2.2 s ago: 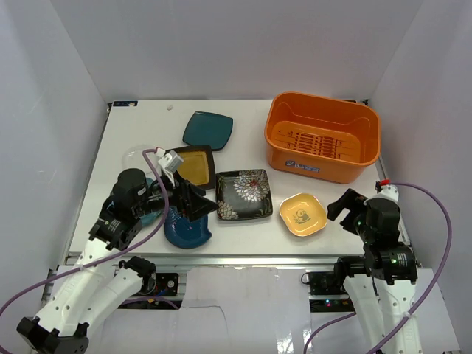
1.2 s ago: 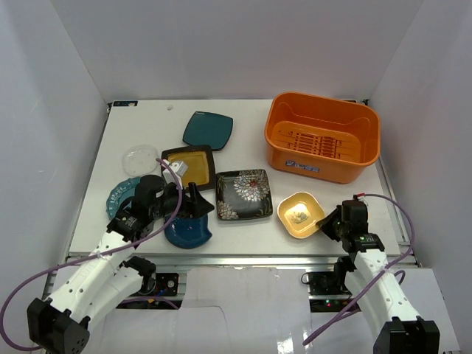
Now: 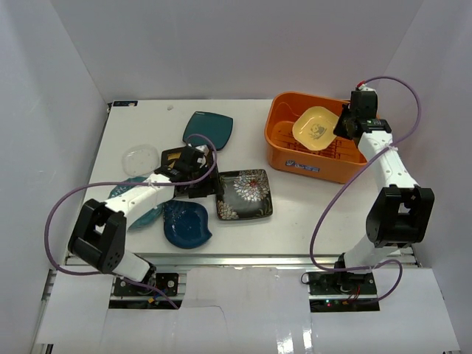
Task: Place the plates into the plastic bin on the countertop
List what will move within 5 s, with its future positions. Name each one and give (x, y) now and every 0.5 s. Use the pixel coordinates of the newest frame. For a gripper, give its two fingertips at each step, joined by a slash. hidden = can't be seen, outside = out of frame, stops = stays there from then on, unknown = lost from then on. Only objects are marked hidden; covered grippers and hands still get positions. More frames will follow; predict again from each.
yellow panda dish: (316, 128) (312, 139) (310, 146) (310, 147) (310, 147) (310, 147) (310, 147) hidden hidden hidden hidden
black floral square plate: (244, 195) (244, 195) (245, 195) (242, 200) (245, 208) (259, 174) (280, 118) (316, 121) (312, 138) stops
robot's left gripper: (207, 195)/(223, 192) (210, 198)/(223, 196) (220, 199)/(224, 198) (221, 198)/(222, 198) (221, 206)/(222, 206) (224, 206)/(226, 206) (208, 171)/(227, 174) (204, 193)/(223, 200) (203, 197)/(222, 205) (202, 191)/(223, 199) (179, 161)/(204, 163)
robot's right gripper: (338, 131)/(339, 131) (326, 124)/(347, 132) (275, 186)/(290, 187) (274, 204)/(288, 207) (268, 207)/(282, 211) (268, 205)/(268, 205) (301, 118)/(303, 118) (339, 126)/(340, 127) (329, 144)/(334, 148) (332, 119)/(350, 129) (244, 183)/(257, 182)

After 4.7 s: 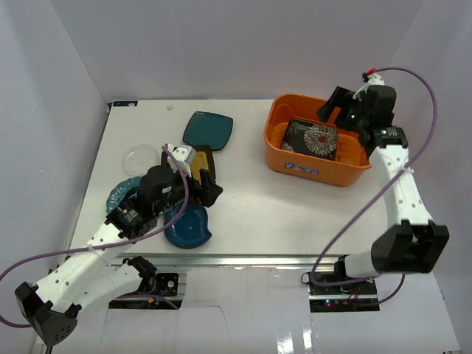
blue shell-shaped plate: (187, 224) (187, 224) (187, 224) (235, 175) (297, 119) (307, 134) (312, 141) stops
dark-rimmed amber square plate: (189, 170) (189, 170) (189, 170) (189, 170) (189, 170) (189, 170) (189, 170) (189, 170) (189, 170) (191, 173) (199, 178)
robot's left gripper: (200, 182)/(221, 188) (166, 160)/(191, 158) (164, 164)/(191, 163) (168, 164)/(194, 164) (193, 172)/(214, 172) (200, 186)/(221, 189) (195, 184)/(217, 189) (185, 180)/(208, 184) (181, 178)/(204, 180) (180, 178)/(203, 180) (176, 177)/(199, 179)
robot's right gripper: (317, 112)/(339, 119) (220, 210)/(233, 207) (201, 214)/(208, 212) (225, 215)/(226, 215) (324, 114)/(325, 115) (335, 141)/(336, 141) (324, 129)/(343, 137) (232, 178)/(245, 179) (210, 180)/(219, 186) (206, 176)/(207, 177) (224, 194)/(225, 194)

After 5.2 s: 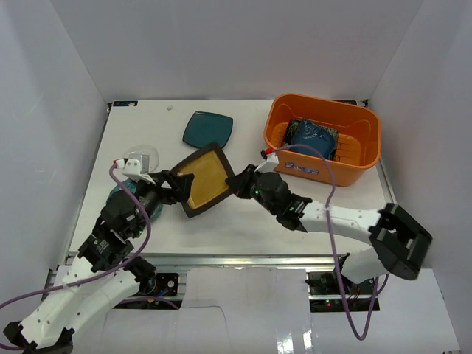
dark-rimmed amber square plate: (204, 180) (282, 105) (321, 132) (317, 137) (318, 142) stops
dark teal square plate: (208, 131) (208, 131) (208, 131) (208, 131) (208, 131) (208, 130) (210, 129) (213, 132) (219, 163) (226, 193) (234, 206)
robot's left gripper: (168, 171)/(192, 173) (173, 172)/(197, 175) (178, 175)/(201, 177) (195, 165)/(218, 164) (193, 165)/(210, 153) (188, 152)/(197, 139) (192, 140)/(195, 135) (192, 135)/(192, 135) (199, 165)/(199, 165) (201, 194)/(201, 194) (208, 205)/(208, 205)
robot's right gripper: (228, 178)/(229, 178) (324, 107)/(325, 107) (342, 143)/(342, 144) (334, 136)/(341, 145) (336, 139)/(352, 152) (322, 137)/(341, 145) (299, 146)/(317, 148) (292, 155)/(309, 154) (257, 198)/(272, 198) (260, 211)/(273, 218) (250, 210)/(258, 213)

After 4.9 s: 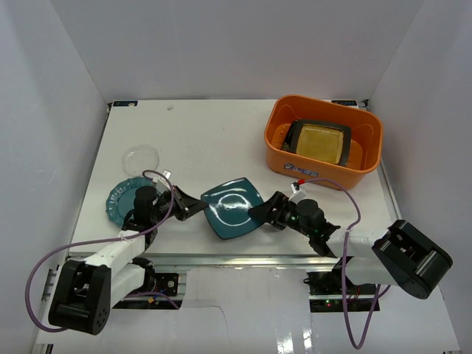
dark teal square plate: (234, 208) (236, 195) (306, 115) (323, 133) (321, 142) stops
teal scalloped round plate: (135, 202) (135, 202) (135, 202) (135, 202) (135, 202) (135, 202) (135, 202) (135, 202) (144, 209) (171, 221) (182, 226)
robot's left gripper: (208, 204)/(208, 204) (205, 190)/(214, 184) (210, 187)/(222, 195) (209, 200)/(224, 210) (207, 198)/(223, 208) (194, 183)/(214, 189) (153, 143)/(177, 146) (162, 152)/(186, 154) (162, 154)/(186, 156) (166, 157)/(189, 159) (170, 159)/(193, 161)
robot's right gripper: (249, 209)/(260, 215) (255, 191)/(256, 191) (327, 118)/(327, 119) (341, 136)/(341, 137) (337, 135)/(351, 149) (290, 128)/(309, 134) (185, 200)/(200, 198) (147, 201)/(158, 203) (167, 210)/(168, 211) (196, 222)/(196, 222) (203, 220)/(210, 224)

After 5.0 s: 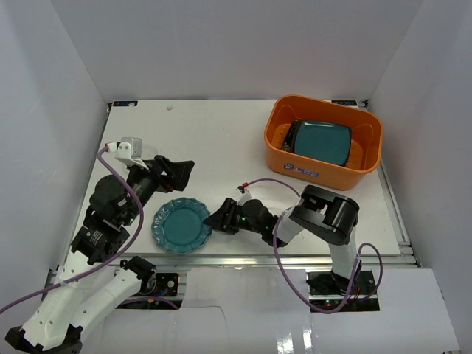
teal scalloped round plate: (182, 226) (173, 224) (224, 155) (317, 136) (322, 140) stops
clear glass plate: (140, 160) (140, 160) (140, 160) (140, 160) (140, 160) (141, 160) (142, 159) (155, 158) (184, 164) (217, 179) (307, 123)
robot's left gripper: (170, 159)/(193, 161) (166, 159)/(190, 161) (160, 152)/(184, 153) (180, 153)/(202, 149) (157, 169)/(175, 155) (132, 184)/(144, 165) (126, 183)/(135, 168) (134, 169)/(134, 169) (176, 168)/(176, 168) (194, 182)/(195, 181) (205, 183)/(220, 188)
robot's right gripper: (204, 221)/(211, 224) (197, 218)/(198, 218) (254, 153)/(254, 153) (351, 136)/(351, 136) (345, 138)/(350, 149) (347, 134)/(359, 147) (310, 153)/(321, 156) (250, 180)/(263, 178) (210, 168)/(227, 163) (228, 170)/(229, 170) (323, 124)/(324, 125)

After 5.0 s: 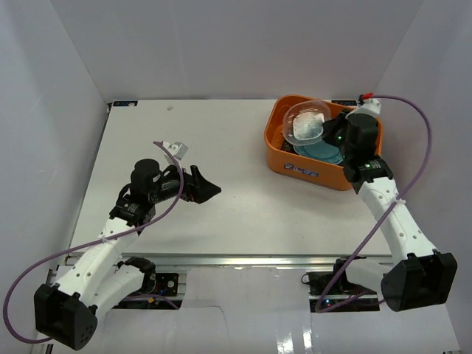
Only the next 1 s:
clear glass plate: (307, 122) (321, 138) (324, 140)
robot's right gripper: (323, 124)/(324, 125) (341, 138)/(361, 152) (329, 137)/(345, 145)

